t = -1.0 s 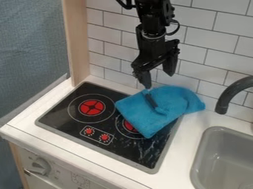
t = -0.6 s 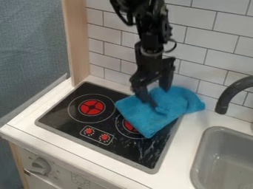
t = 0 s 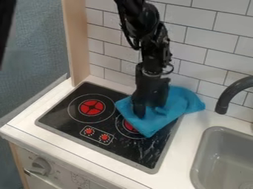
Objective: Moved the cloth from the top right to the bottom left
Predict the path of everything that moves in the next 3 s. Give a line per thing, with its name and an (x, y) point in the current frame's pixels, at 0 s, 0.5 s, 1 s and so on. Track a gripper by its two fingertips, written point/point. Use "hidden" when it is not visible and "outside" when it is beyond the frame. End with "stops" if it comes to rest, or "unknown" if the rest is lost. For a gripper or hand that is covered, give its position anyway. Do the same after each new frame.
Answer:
blue cloth: (159, 109) (157, 108) (145, 107) (110, 104) (83, 111) stops
black robot gripper: (141, 118)/(161, 107) (138, 119)/(157, 109) (124, 117)/(144, 108) (90, 115)/(111, 106) (61, 120)/(83, 113) (61, 114)/(84, 106) (61, 97)/(84, 87)

